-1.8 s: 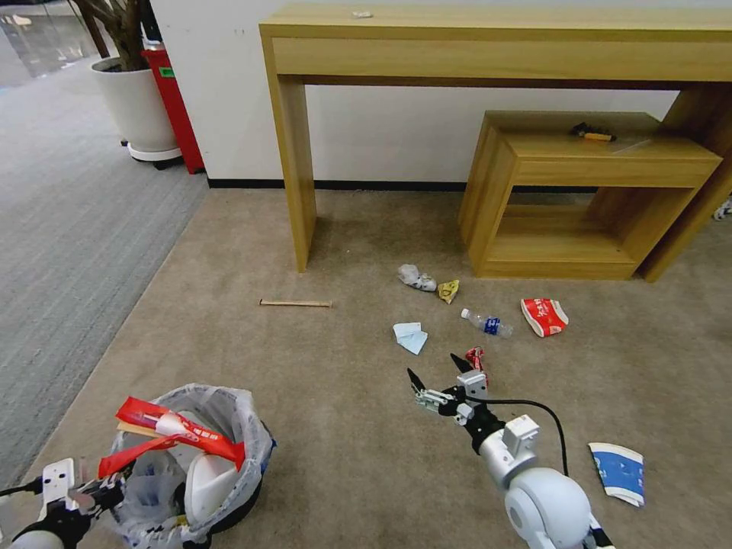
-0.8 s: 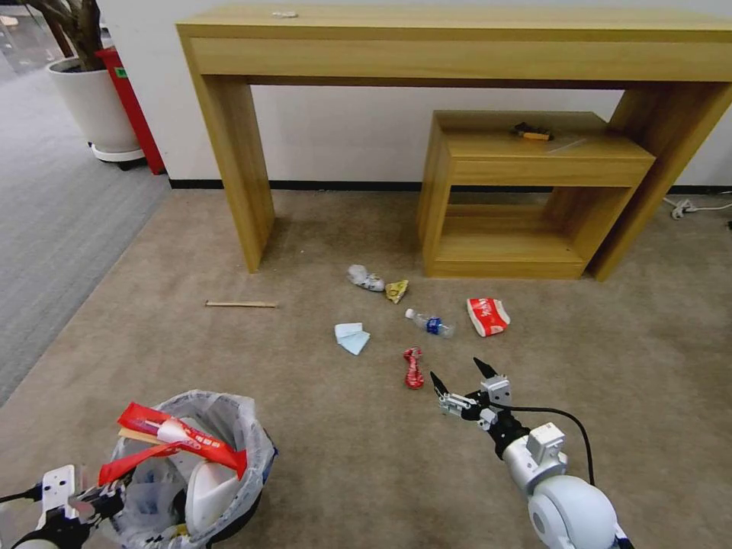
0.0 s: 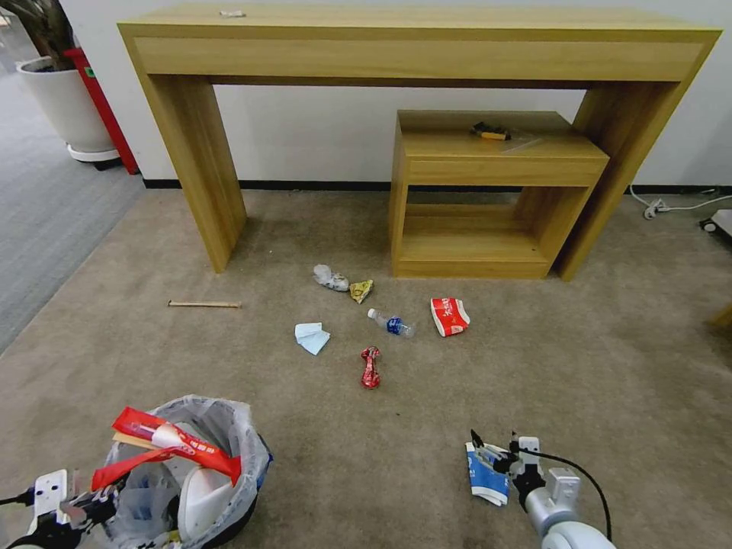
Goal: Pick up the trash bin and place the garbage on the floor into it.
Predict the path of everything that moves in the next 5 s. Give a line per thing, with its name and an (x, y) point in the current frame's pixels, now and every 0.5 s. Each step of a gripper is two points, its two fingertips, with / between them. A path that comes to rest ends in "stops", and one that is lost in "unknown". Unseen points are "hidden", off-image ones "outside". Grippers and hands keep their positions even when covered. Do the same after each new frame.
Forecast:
trash bin with plastic liner: (188, 476) (189, 475) (191, 472) (192, 470) (192, 467) (194, 460) (199, 453) (206, 445) (211, 437) (208, 435) (203, 438)
flattened blue paper cup: (488, 472) (488, 472) (486, 469) (476, 467) (474, 453) (432, 371) (361, 351) (270, 373) (200, 393) (214, 409) (204, 415)
robot's left gripper: (127, 476)/(127, 476) (130, 474)/(130, 474) (133, 471)/(133, 470) (134, 467)/(134, 467) (133, 462)/(133, 462) (136, 452)/(136, 452) (135, 445)/(136, 445) (149, 431)/(150, 431) (159, 426)/(159, 426) (156, 425)/(156, 425) (149, 428)/(149, 428)
robot's right gripper: (512, 414)/(470, 418) (515, 468)/(474, 459) (508, 470)/(478, 462) (495, 464)/(487, 462) (489, 444)/(489, 444) (469, 370)/(469, 370) (352, 299)/(352, 299) (204, 337)/(204, 337) (203, 373)/(203, 373) (216, 380)/(210, 396) (243, 334)/(220, 376)

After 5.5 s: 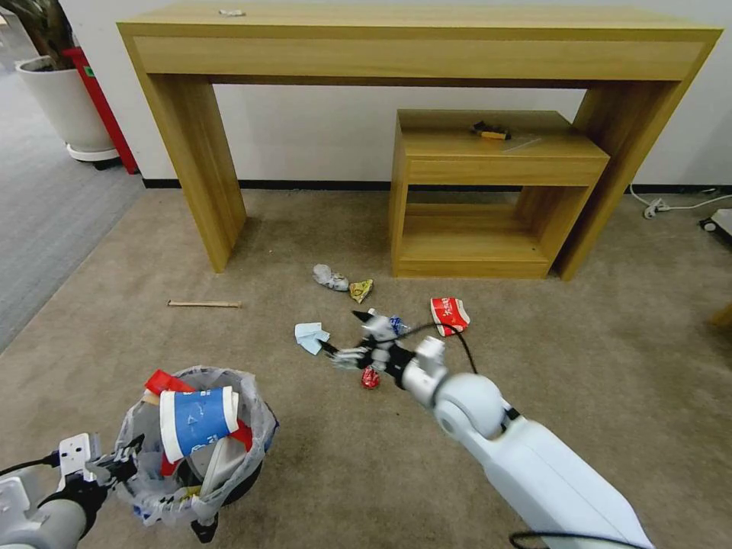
trash bin with plastic liner: (198, 446) (189, 456) (184, 463) (186, 461) (179, 464) (162, 469) (149, 471) (137, 474) (133, 473) (135, 471) (149, 459)
flattened blue paper cup: (198, 421) (189, 430) (185, 437) (188, 435) (179, 437) (160, 442) (147, 445) (133, 448) (130, 448) (134, 446) (148, 435)
crushed red can: (371, 367) (371, 367) (371, 367) (382, 393) (411, 413) (431, 419) (430, 419) (429, 419) (427, 408) (423, 389) (374, 378)
wooden stick: (205, 304) (205, 304) (205, 304) (205, 322) (222, 336) (238, 339) stops
light blue tissue: (312, 337) (312, 337) (312, 337) (319, 360) (343, 377) (361, 381) (360, 381) (359, 381) (359, 381) (359, 381) hidden
robot's left gripper: (143, 438)/(143, 438) (136, 448)/(136, 448) (129, 457)/(129, 457) (132, 453)/(132, 453) (129, 453)/(129, 453) (90, 476)/(91, 475) (66, 484)/(66, 484) (70, 482)/(70, 482) (72, 478)/(72, 478) (76, 475)/(76, 475) (81, 463)/(81, 463)
robot's right gripper: (351, 312)/(315, 341) (449, 339)/(410, 354) (472, 338)/(432, 350) (475, 336)/(435, 348) (472, 338)/(433, 350) (481, 346)/(442, 355) (458, 398)/(422, 404) (440, 412)/(409, 415) (428, 417)/(416, 418) (426, 412)/(419, 413) (405, 348)/(399, 350)

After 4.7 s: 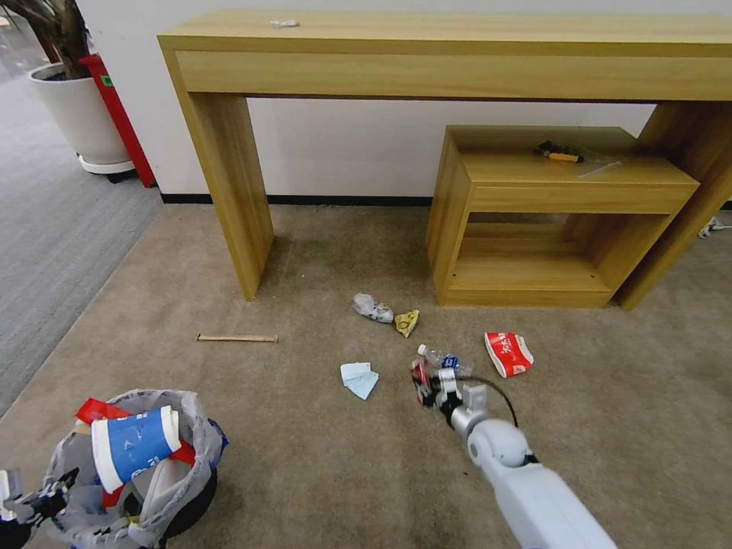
trash bin with plastic liner: (136, 470) (158, 452) (180, 433) (201, 415) (197, 414) (189, 422) (176, 435) (158, 451) stops
flattened blue paper cup: (135, 445) (157, 429) (179, 413) (201, 397) (199, 392) (189, 397) (175, 408) (159, 422) stops
crushed red can: (422, 382) (341, 376) (260, 369) (180, 363) (205, 370) (211, 397) (201, 419) (182, 434) stops
wooden stick: (238, 339) (238, 339) (238, 339) (238, 339) (238, 339) (238, 339) (238, 339) (238, 339) (238, 339) (254, 358) (282, 385)
light blue tissue: (359, 381) hidden hidden hidden hidden hidden hidden (359, 381) (359, 381) (383, 404) (423, 437)
robot's left gripper: (77, 473)/(77, 473) (90, 452)/(90, 452) (124, 420)/(124, 420) (149, 408)/(149, 408) (148, 408)/(148, 408) (140, 417)/(140, 417) (117, 440)/(117, 440) (97, 455)/(97, 455) (102, 453)/(102, 453) stops
robot's right gripper: (424, 391)/(417, 391) (367, 312)/(360, 316) (215, 332)/(209, 341) (182, 368)/(175, 378) (207, 363)/(185, 393) (220, 342)/(182, 385) (275, 297)/(234, 326) (407, 313)/(366, 329) (484, 345)/(440, 354) (483, 334)/(439, 342) (479, 338)/(436, 345)

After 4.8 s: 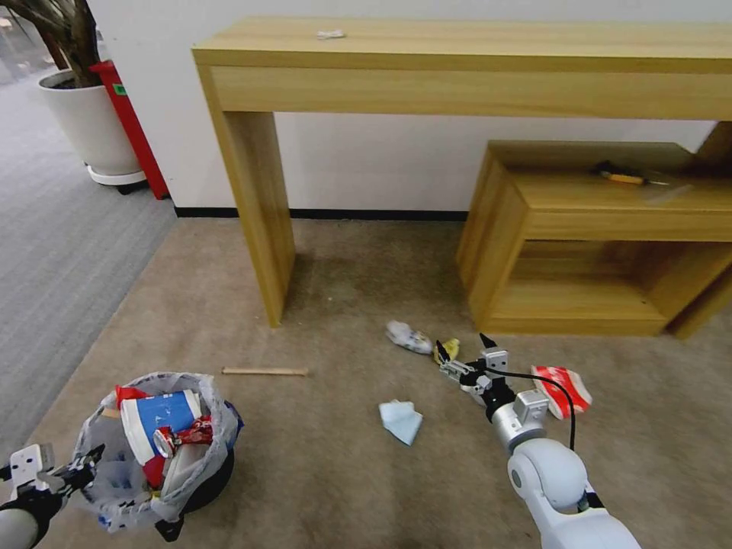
trash bin with plastic liner: (159, 452) (156, 453) (159, 451) (160, 449) (165, 447) (167, 444) (168, 444) (168, 445) (174, 441) (181, 436) (202, 426)
flattened blue paper cup: (161, 423) (158, 424) (161, 422) (162, 421) (167, 419) (168, 416) (168, 416) (168, 416) (175, 413) (183, 409) (204, 401)
crushed red can: (184, 436) (181, 437) (185, 436) (186, 435) (191, 432) (193, 429) (193, 429) (193, 429) (200, 426) (207, 422) (228, 417)
wooden stick: (265, 372) (307, 404) (348, 430) (344, 428) (344, 428) (344, 428) (344, 427) (343, 427) (328, 384) (308, 330) (287, 311)
light blue tissue: (400, 421) (457, 461) hidden (510, 492) (510, 492) (510, 492) (510, 492) (510, 492) (510, 492) (510, 492) hidden
robot's left gripper: (103, 449)/(103, 449) (100, 451)/(100, 451) (104, 449)/(104, 449) (106, 449)/(106, 449) (110, 447)/(110, 447) (111, 444)/(111, 444) (111, 444)/(111, 444) (112, 445)/(112, 445) (112, 444)/(112, 444) (120, 438)/(121, 438) (157, 410)/(157, 410)
robot's right gripper: (482, 336)/(438, 343) (473, 340)/(430, 348) (422, 354)/(386, 370) (398, 379)/(374, 407) (354, 397)/(338, 432) (356, 411)/(345, 440) (356, 418)/(346, 442) (354, 421)/(348, 435) (348, 421)/(348, 421) (324, 352)/(324, 352) (272, 293)/(271, 293)

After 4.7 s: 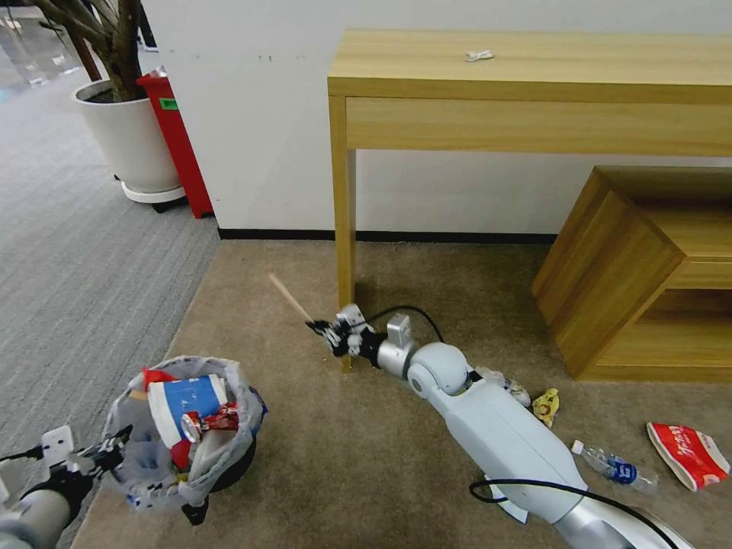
trash bin with plastic liner: (184, 433) (213, 421) (242, 409) (264, 399) (259, 399) (253, 400) (241, 406) (229, 411) (225, 414) stops
flattened blue paper cup: (186, 407) (216, 397) (245, 387) (268, 379) (266, 380) (262, 382) (248, 387) (235, 393) (231, 396) stops
crushed red can: (210, 421) (240, 414) (269, 407) (292, 401) (288, 401) (282, 401) (268, 404) (255, 407) (251, 410) (253, 412) (256, 414)
wooden stick: (301, 309) (278, 312) (255, 316) (235, 322) (228, 334) (219, 346) (203, 352) (187, 359) (181, 363) stops
light blue tissue: (510, 492) hidden hidden hidden hidden hidden hidden (510, 492) (496, 479) (473, 458) (450, 438)
robot's left gripper: (133, 428)/(133, 428) (186, 394)/(186, 394) (224, 382)/(225, 382) (223, 380)/(223, 380) (222, 379)/(222, 379) (213, 380)/(213, 380) (198, 389)/(198, 389) (175, 397)/(175, 397) (178, 399)/(178, 399) stops
robot's right gripper: (307, 321)/(307, 321) (254, 284)/(253, 284) (255, 312)/(255, 312) (254, 345)/(253, 345) (259, 359)/(253, 365) (278, 348)/(250, 374) (303, 329)/(261, 361) (392, 340)/(354, 364) (459, 368)/(418, 389) (470, 376)/(430, 394) (467, 385)/(430, 399)

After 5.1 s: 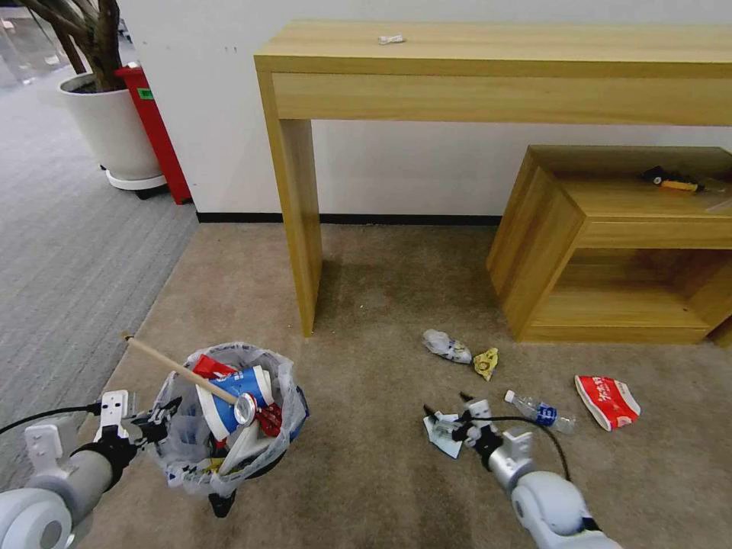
trash bin with plastic liner: (230, 417) (232, 417) (234, 416) (238, 411) (243, 408) (260, 412) (271, 413) (273, 411) (274, 410) (262, 412) (257, 417)
flattened blue paper cup: (234, 399) (230, 411) (226, 419) (230, 415) (235, 412) (252, 416) (264, 417) (266, 414) (268, 413) (258, 411) (252, 413)
crushed red can: (256, 414) (258, 413) (260, 411) (265, 407) (271, 404) (288, 411) (303, 415) (307, 414) (309, 413) (294, 411) (287, 413)
wooden stick: (182, 369) (181, 373) (180, 376) (187, 371) (196, 366) (220, 369) (234, 367) hidden hidden hidden hidden
light blue tissue: (445, 433) (443, 434) (441, 435) (445, 394) (433, 350) (340, 328) (279, 356) (269, 376) (273, 379) (246, 415) (234, 433)
robot's left gripper: (180, 401)/(181, 401) (184, 402)/(184, 402) (184, 399)/(184, 399) (186, 397)/(186, 397) (196, 388)/(196, 388) (216, 387)/(217, 387) (232, 390)/(232, 390) (236, 386)/(237, 386) (235, 386)/(235, 386) (216, 392)/(216, 392) (214, 396)/(214, 396)
robot's right gripper: (461, 396)/(426, 409) (450, 412)/(417, 423) (445, 423)/(424, 428) (438, 419)/(436, 419) (430, 341)/(430, 341) (325, 320)/(325, 320) (259, 367)/(259, 368) (249, 390)/(248, 390) (269, 364)/(251, 388) (328, 331)/(292, 366) (437, 330)/(397, 348)

